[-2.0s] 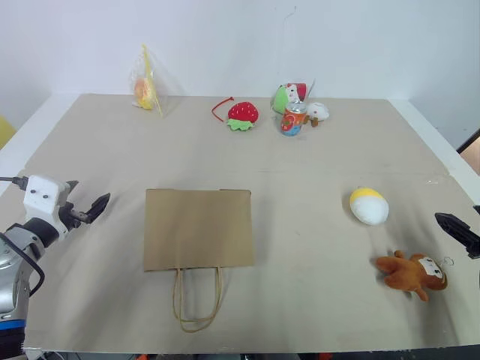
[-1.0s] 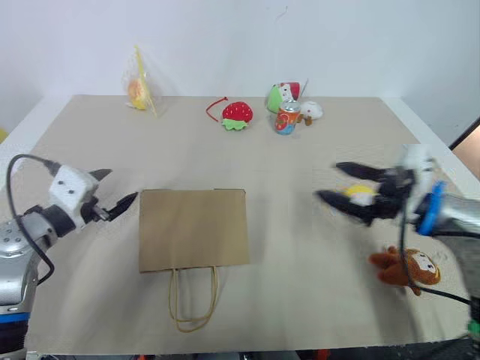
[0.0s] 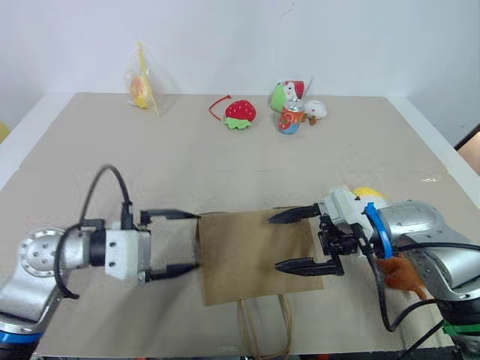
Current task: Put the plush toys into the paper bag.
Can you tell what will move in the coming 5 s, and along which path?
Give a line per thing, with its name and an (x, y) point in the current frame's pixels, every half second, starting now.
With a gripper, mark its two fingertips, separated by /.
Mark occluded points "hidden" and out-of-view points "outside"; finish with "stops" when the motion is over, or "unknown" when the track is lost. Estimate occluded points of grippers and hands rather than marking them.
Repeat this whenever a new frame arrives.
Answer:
brown paper bag: (257, 256) (257, 256) (257, 256) (257, 256) (257, 256) (238, 239) (217, 219) (215, 208) stops
left gripper: (200, 217)/(201, 265) (242, 278)/(224, 324) (226, 244)/(219, 285) (199, 198)/(208, 233) (206, 207)/(212, 224) (193, 203)/(196, 207) (172, 180)/(176, 192) (165, 155)/(173, 188) (205, 218)/(203, 260) (212, 230)/(205, 270) (223, 238)/(215, 275)
right gripper: (267, 221)/(275, 266) (287, 202)/(287, 246) (294, 201)/(292, 243) (303, 202)/(299, 240) (302, 198)/(297, 235) (296, 181)/(289, 221) (285, 180)/(281, 220) (268, 184)/(270, 226) (266, 193)/(269, 236) (266, 200)/(269, 241) (267, 198)/(269, 240)

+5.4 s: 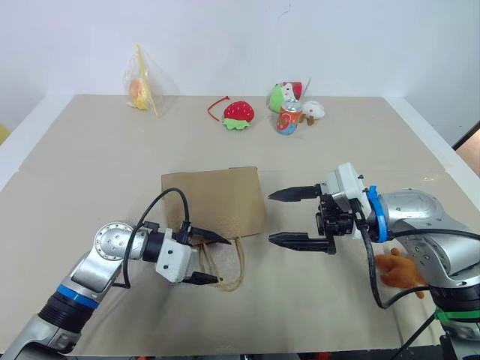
brown paper bag: (215, 208) (214, 204) (215, 194) (216, 188) (218, 186) (220, 196) (224, 193) stops
left gripper: (232, 244)/(223, 280) (228, 231)/(226, 244) (228, 192)/(228, 196) (229, 164)/(229, 168) (231, 155)/(232, 159) (228, 137)/(230, 141) (242, 126)/(243, 130) (243, 132)/(244, 136) (233, 143)/(234, 148) (229, 150)/(230, 154) (231, 156)/(233, 160)
right gripper: (268, 197)/(269, 238) (269, 196)/(269, 237) (266, 203)/(266, 237) (246, 208)/(245, 217) (226, 192)/(226, 195) (229, 213)/(228, 216) (228, 216)/(228, 219) (229, 214)/(228, 217) (231, 213)/(230, 216) (261, 217)/(258, 223) (332, 234)/(323, 248)

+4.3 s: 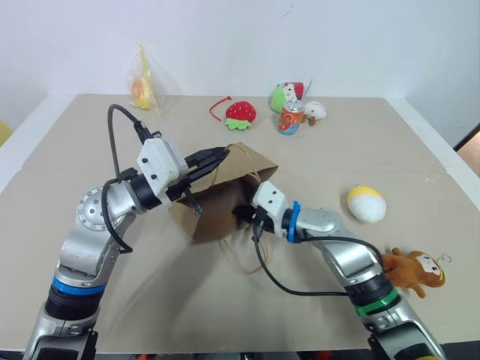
brown paper bag: (223, 192) (223, 191) (224, 189) (224, 188) (224, 188) (224, 186) (224, 183) (222, 181) (223, 183) (223, 188) (221, 189)
brown monkey plush: (411, 274) (411, 274) (411, 274) (409, 273) (373, 243) (289, 203) (240, 198) (220, 188) (218, 186) (219, 190) (219, 191)
left gripper: (228, 148)/(229, 151) (230, 154)/(232, 158) (233, 160)/(234, 164) (235, 164)/(236, 167) (237, 163)/(239, 166) (236, 157)/(237, 160) (233, 152)/(234, 156) (232, 151)/(233, 155) (232, 149)/(234, 153) (238, 150)/(239, 154) (240, 152)/(241, 156)
right gripper: (233, 210)/(233, 213) (304, 227)/(297, 238) (374, 245)/(362, 263) (411, 257)/(400, 275) (371, 233)/(369, 242) (292, 195)/(289, 204) (238, 192)/(236, 199) (215, 182)/(211, 193) (250, 170)/(241, 191) (334, 171)/(316, 194) (383, 194)/(356, 205)

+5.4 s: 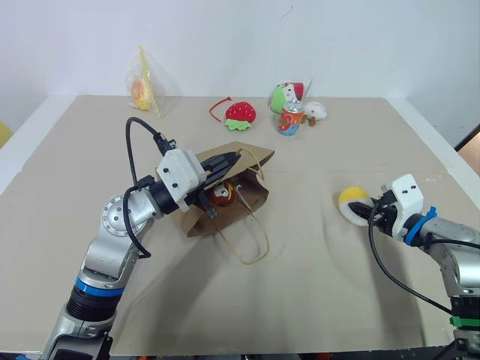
brown paper bag: (221, 189) (221, 187) (221, 186) (222, 187) (223, 189) (219, 191) (220, 189) (226, 186) (250, 184) (240, 185) (240, 185)
brown monkey plush: (219, 191) hidden hidden hidden (222, 191) (220, 191) (222, 190) (220, 187) hidden (248, 191) (248, 191)
white and yellow egg plush: (356, 206) (311, 200) (255, 192) (220, 190) (215, 205) (209, 208) (211, 205) (216, 200) (232, 194) (220, 195) (220, 195)
left gripper: (239, 152)/(241, 156) (238, 150)/(240, 154) (238, 147)/(239, 151) (238, 146)/(239, 149) (239, 146)/(241, 150) (239, 146)/(241, 150) (238, 146)/(240, 150) (235, 138)/(236, 142) (225, 114)/(227, 118) (224, 113)/(228, 120) (215, 112)/(238, 139)
right gripper: (365, 197)/(348, 204) (314, 191)/(303, 198) (254, 182)/(245, 191) (224, 173)/(215, 187) (251, 166)/(237, 197) (263, 210)/(254, 238) (253, 230)/(250, 243) (260, 211)/(259, 215) (287, 167)/(285, 172) (291, 159)/(284, 172) (309, 105)/(299, 133)

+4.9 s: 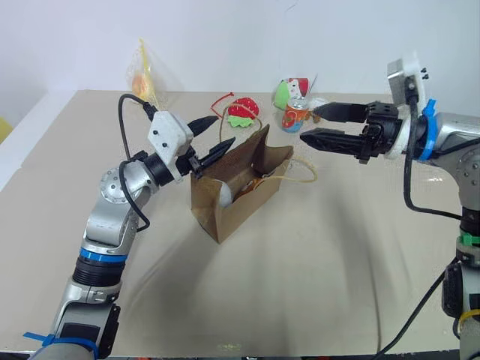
left gripper: (219, 117)/(235, 137) (200, 132)/(222, 163) (181, 156)/(203, 192) (176, 161)/(199, 198) (179, 155)/(203, 192) (178, 166)/(201, 202) (178, 169)/(203, 203) (186, 168)/(209, 194) (191, 173)/(207, 186) (202, 178)/(204, 181) (204, 178)/(206, 182)
right gripper: (313, 111)/(299, 136) (277, 144)/(270, 163) (237, 193)/(235, 200) (266, 208)/(266, 212) (265, 217)/(265, 221) (222, 205)/(221, 209) (213, 195)/(212, 199) (210, 195)/(210, 198) (212, 194)/(211, 197) (232, 184)/(231, 193) (280, 158)/(279, 180)

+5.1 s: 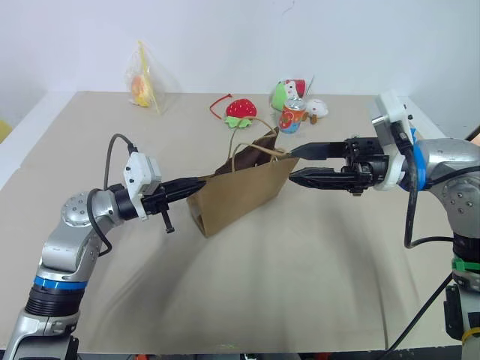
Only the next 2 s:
brown paper bag: (241, 185) (244, 189) (257, 211) (264, 235) (255, 237)
left gripper: (204, 178)/(206, 182) (204, 178)/(206, 182) (210, 186)/(212, 191) (216, 202)/(218, 213) (203, 168)/(207, 212)
right gripper: (289, 153)/(288, 177) (296, 143)/(293, 179) (313, 130)/(311, 167) (329, 123)/(329, 160) (331, 133)/(330, 169)

